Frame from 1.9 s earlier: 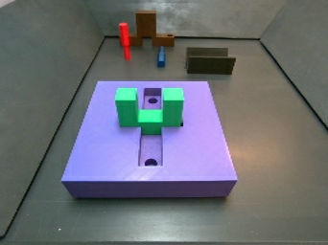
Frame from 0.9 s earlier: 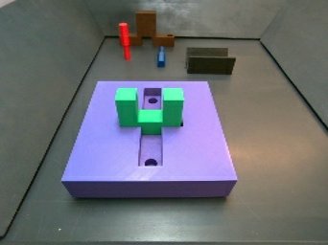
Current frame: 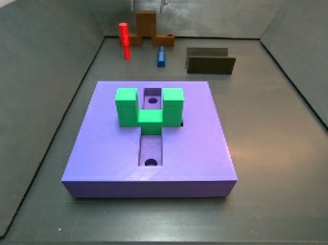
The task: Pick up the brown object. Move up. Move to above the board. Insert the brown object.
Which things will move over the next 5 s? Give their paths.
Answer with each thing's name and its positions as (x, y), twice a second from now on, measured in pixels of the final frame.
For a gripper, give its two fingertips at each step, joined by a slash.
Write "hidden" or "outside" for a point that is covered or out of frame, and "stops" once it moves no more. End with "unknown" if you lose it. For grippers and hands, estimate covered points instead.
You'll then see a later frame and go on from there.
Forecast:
brown T-shaped block with holes: (147, 31) (147, 31) (147, 31) (147, 30) (147, 29) (147, 29) (146, 24) hidden hidden hidden hidden
gripper: (160, 12)/(134, 10) (160, 21)/(134, 19) (160, 26)/(134, 23) (153, 24)/(142, 23) (152, 23)/(141, 22) (151, 23)/(140, 22) (152, 22)/(141, 21) outside outside outside outside

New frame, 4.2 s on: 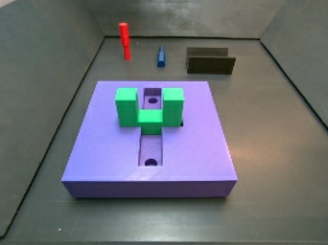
brown T-shaped block with holes: hidden hidden hidden hidden hidden hidden (160, 28) (157, 51) (153, 68) (147, 84) (147, 97)
gripper: outside outside outside outside outside outside outside (160, 35)/(154, 24) (150, 49)/(151, 37) (150, 66)/(151, 52) (149, 76)/(150, 62)

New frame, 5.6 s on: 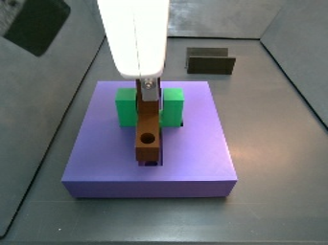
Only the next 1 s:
brown T-shaped block with holes: (148, 109) (152, 116) (152, 121)
gripper: (150, 91)/(151, 77) (154, 100)/(155, 86) (156, 105)/(157, 91)

